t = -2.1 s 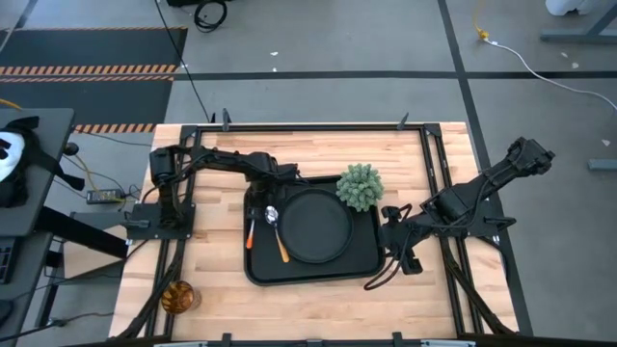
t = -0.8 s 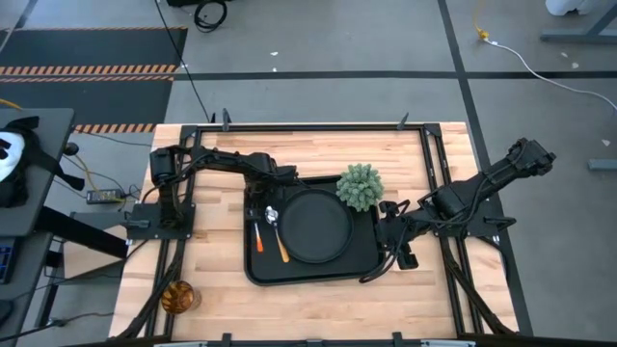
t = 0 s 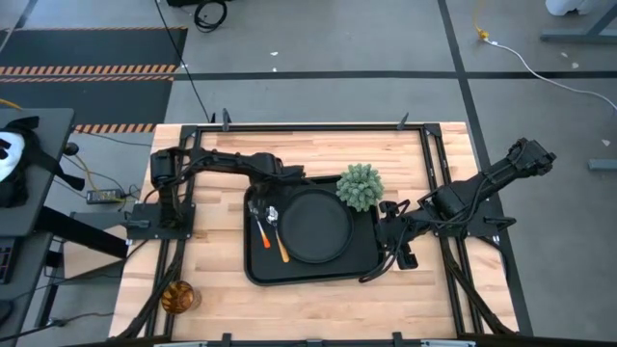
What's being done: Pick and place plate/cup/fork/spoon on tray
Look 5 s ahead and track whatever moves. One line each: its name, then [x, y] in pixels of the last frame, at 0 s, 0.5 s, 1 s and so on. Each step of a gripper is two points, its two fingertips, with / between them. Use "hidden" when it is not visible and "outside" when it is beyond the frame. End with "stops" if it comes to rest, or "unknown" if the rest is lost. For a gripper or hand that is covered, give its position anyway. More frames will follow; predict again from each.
spoon with yellow-orange handle: [278, 233] [278, 233] [278, 235] [280, 238] [278, 238] [274, 236] [272, 229] [270, 224] [267, 227] stops
robot's left gripper: [261, 189]/[260, 202] [270, 187]/[269, 201] [269, 195]/[270, 208] [267, 195]/[268, 208] [274, 203]/[276, 216] [266, 207]/[268, 220] [266, 196]/[269, 209] [264, 194]/[267, 207] [266, 193]/[269, 206] [261, 194]/[264, 207] [251, 193]/[253, 204]

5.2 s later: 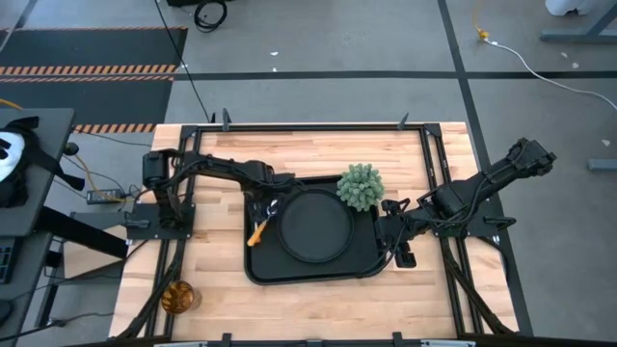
spoon with yellow-orange handle: [264, 223] [255, 209] [255, 210] [254, 211] [254, 212] [254, 211] [258, 207] stops
robot's left gripper: [253, 194]/[255, 204] [256, 194]/[258, 205] [248, 196]/[250, 206] [246, 197]/[248, 209] [233, 202]/[234, 217] [235, 207]/[236, 219] [239, 209]/[240, 212] [243, 204]/[243, 208] [242, 204]/[242, 208] [235, 203]/[236, 207] [240, 208]/[244, 211]
robot's right gripper: [379, 250]/[377, 239] [379, 250]/[377, 239] [379, 250]/[377, 239] [379, 250]/[377, 239] [380, 250]/[377, 239] [380, 250]/[377, 239] [378, 244]/[375, 233] [382, 240]/[379, 229] [392, 231]/[390, 219] [393, 223]/[392, 212] [393, 221]/[392, 209]

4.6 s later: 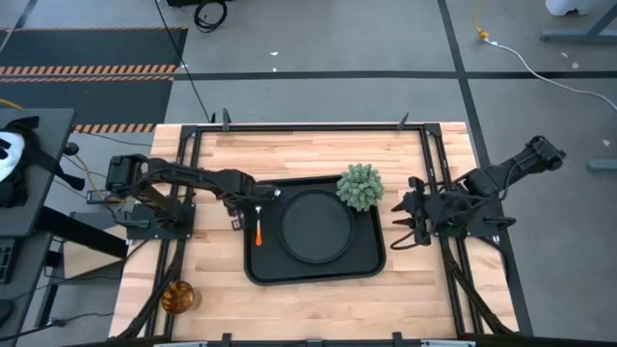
spoon with yellow-orange handle: [257, 201] [259, 206] [262, 211] [267, 216] [268, 218] stops
robot's left gripper: [235, 202]/[236, 207] [240, 212]/[244, 214] [251, 233]/[256, 235] [263, 237]/[268, 237] [264, 237]/[269, 237] [267, 239]/[274, 238] [267, 225]/[274, 227] [261, 202]/[266, 202] [260, 209]/[265, 210] [257, 209]/[270, 213] [260, 206]/[272, 211]
robot's right gripper: [393, 223]/[392, 212] [394, 223]/[393, 212] [402, 235]/[399, 225] [407, 244]/[402, 233] [413, 252]/[407, 241] [420, 258]/[413, 249] [421, 259]/[413, 249] [418, 257]/[412, 247] [414, 253]/[408, 242] [393, 220]/[391, 211] [382, 174]/[382, 173]

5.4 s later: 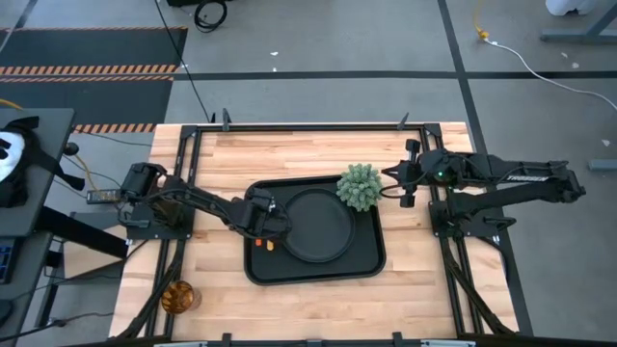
robot's left gripper: [261, 205]/[273, 210] [264, 204]/[271, 207] [267, 205]/[267, 205] [258, 196]/[258, 196] [258, 199]/[258, 199] [261, 202]/[261, 202] [263, 204]/[263, 204] [264, 204]/[264, 204] [262, 209]/[262, 209] [256, 219]/[256, 219] [262, 212]/[262, 212]

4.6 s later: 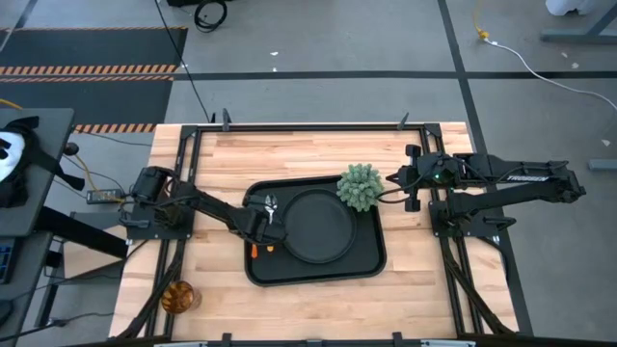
robot's left gripper: [256, 217]/[256, 217] [263, 210]/[263, 210] [274, 204]/[274, 204] [272, 214]/[272, 214] [269, 215]/[269, 215] [267, 212]/[269, 213] [264, 252]/[267, 254] [228, 310]/[231, 311] [177, 308]/[181, 309] [185, 306]/[195, 308] [186, 299]/[205, 304]
robot's right gripper: [386, 179]/[386, 179] [384, 183]/[384, 183] [383, 185]/[383, 185] [386, 184]/[386, 184] [390, 182]/[390, 182] [390, 183]/[390, 182] [393, 181]/[393, 181] [405, 172]/[405, 172] [420, 163]/[420, 162] stops

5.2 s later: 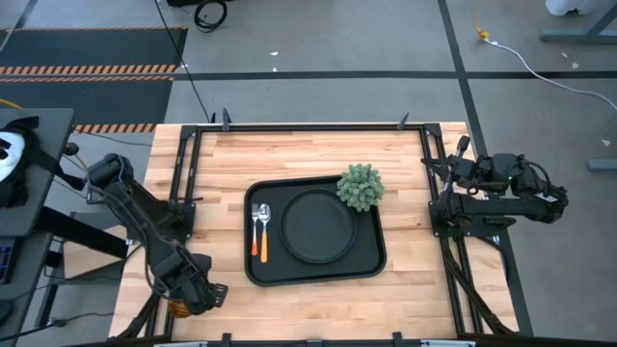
amber cup: [184, 301] [188, 294] [211, 257] [244, 205] [255, 188] [256, 190] [267, 196] [263, 187] stops
robot's left gripper: [190, 300]/[205, 304] [200, 305]/[201, 306] [221, 268]/[222, 268] [247, 208]/[248, 209] [265, 191]/[265, 192] [266, 191]/[267, 192] [266, 202]/[267, 202] [263, 199]/[264, 200] [262, 195]/[263, 196] [261, 195]/[262, 196] [260, 188]/[262, 193]
robot's right gripper: [420, 161]/[420, 160] [420, 159]/[421, 158] [421, 158]/[421, 158] [421, 158]/[421, 158] [419, 156]/[420, 156] [388, 173]/[388, 172] stops

